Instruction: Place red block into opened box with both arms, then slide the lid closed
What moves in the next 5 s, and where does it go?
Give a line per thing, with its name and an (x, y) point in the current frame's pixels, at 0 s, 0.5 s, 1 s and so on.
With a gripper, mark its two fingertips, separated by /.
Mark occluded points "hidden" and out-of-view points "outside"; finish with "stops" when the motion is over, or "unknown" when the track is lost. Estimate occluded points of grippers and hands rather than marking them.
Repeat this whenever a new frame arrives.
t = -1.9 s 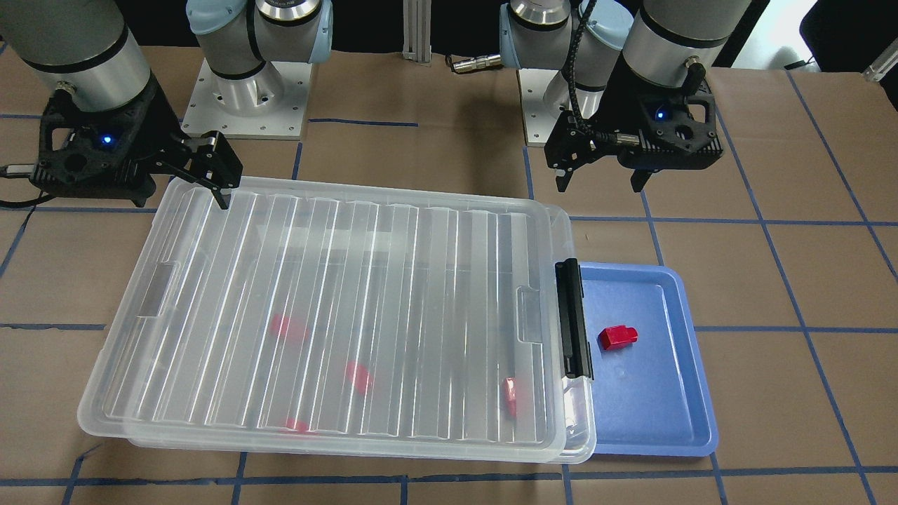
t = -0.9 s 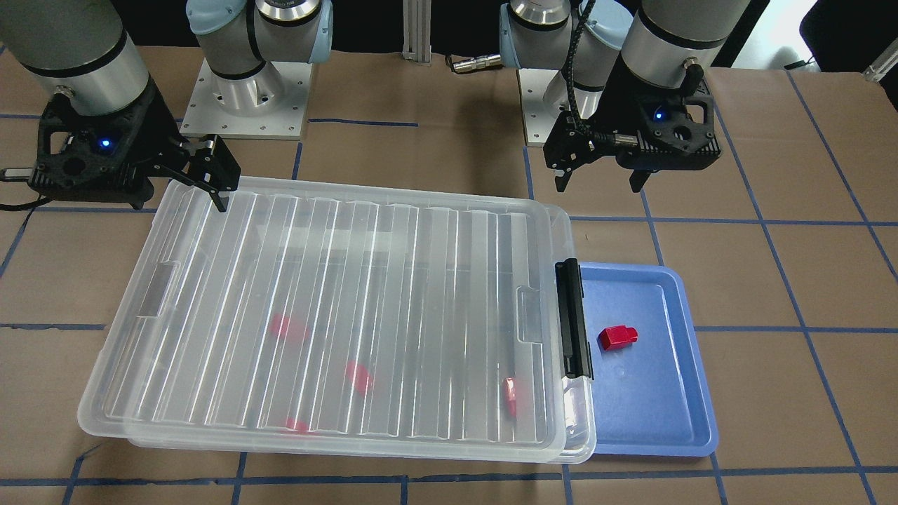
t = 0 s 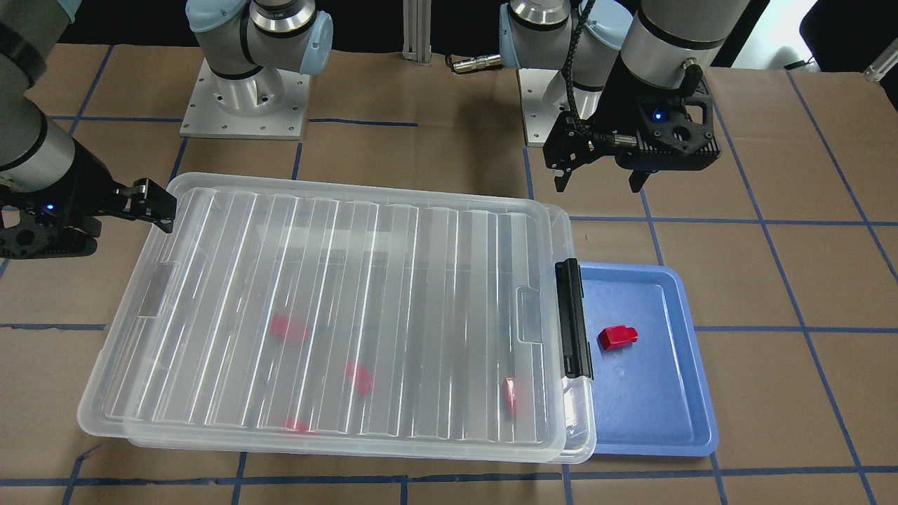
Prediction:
clear plastic lid: (340, 317) (340, 317) (316, 316) (283, 314) (249, 311) (229, 310) (213, 309) stops
red block: (617, 337) (617, 337) (617, 337) (617, 337) (617, 337) (617, 337) (617, 337) (617, 337) (623, 327) (630, 315) (637, 304)
robot's left gripper: (629, 187)/(561, 186) (631, 188)/(563, 187) (651, 203)/(583, 187) (669, 231)/(614, 189) (655, 263)/(626, 208) (653, 290)/(632, 236) (656, 326)/(638, 275) (638, 351)/(623, 302) (620, 363)/(608, 316) (618, 353)/(614, 334) (638, 325)/(631, 305)
robot's right gripper: (169, 227)/(103, 230) (166, 253)/(103, 255) (148, 259)/(85, 261) (109, 254)/(46, 255) (72, 245)/(9, 245) (44, 238)/outside (24, 231)/outside (27, 206)/outside (101, 191)/(29, 174) (211, 189)/(141, 172) (223, 192)/(150, 183)

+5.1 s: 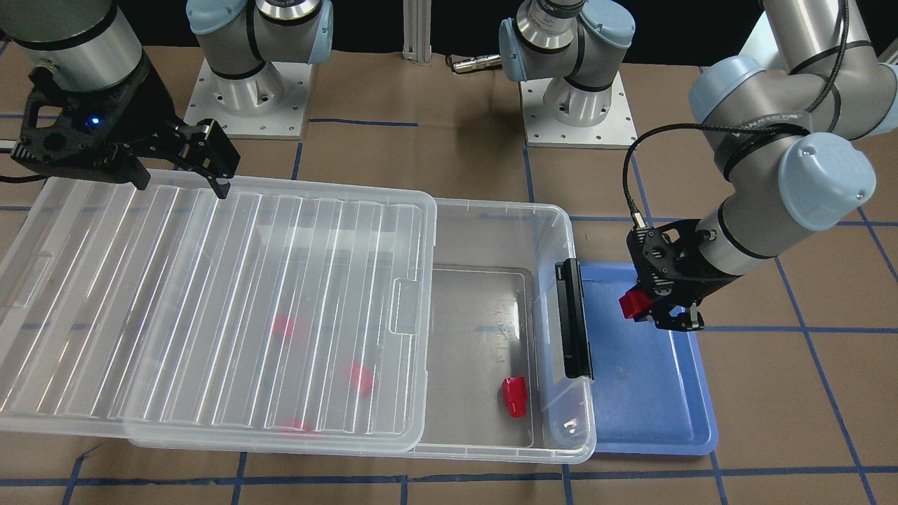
red block: (638, 302) (567, 279) (518, 289) (498, 311) (489, 330) stops
robot's left gripper: (636, 318)/(629, 297) (571, 291)/(565, 270) (511, 302)/(507, 281) (495, 330)/(493, 311) (488, 338)/(486, 316) (493, 345)/(488, 296) (514, 293)/(498, 240) (554, 248)/(510, 198) (602, 205)/(537, 180) (609, 196)/(541, 194) (614, 198)/(546, 199)
robot's right gripper: (223, 193)/(149, 184) (220, 194)/(146, 185) (220, 195)/(146, 186) (218, 194)/(145, 185) (218, 195)/(145, 185) (219, 195)/(145, 185) (200, 198)/(127, 187) (105, 206)/(33, 198) (24, 226)/outside outside (5, 240)/outside

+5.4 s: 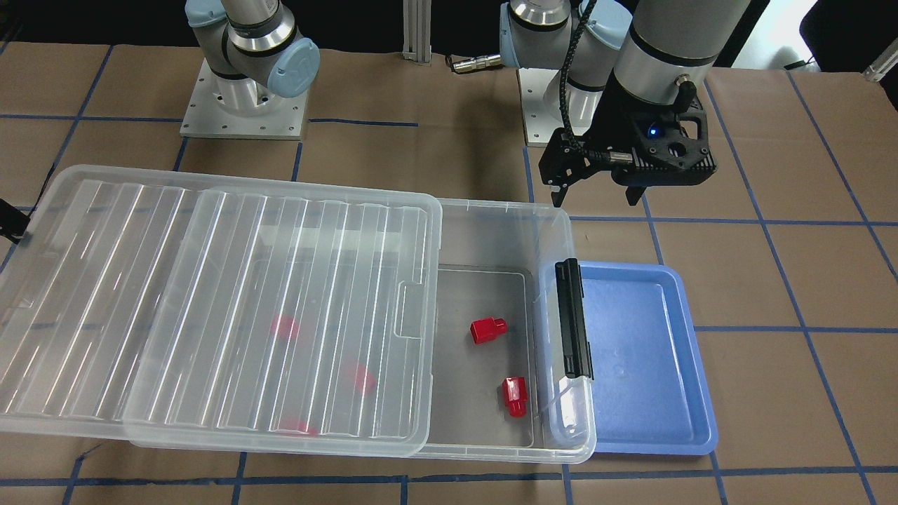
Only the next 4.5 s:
clear plastic lid: (219, 311) (239, 312) (259, 313) (286, 314) (317, 317) (348, 319) (362, 320) stops
robot's right gripper: (24, 242)/outside (40, 246)/outside (67, 243)/(10, 240) (95, 245)/(37, 245) (126, 247)/(68, 247) (155, 249)/(97, 249) (148, 250)/(88, 249) (126, 220)/(59, 217) (216, 200)/(146, 191) (228, 197)/(157, 186)

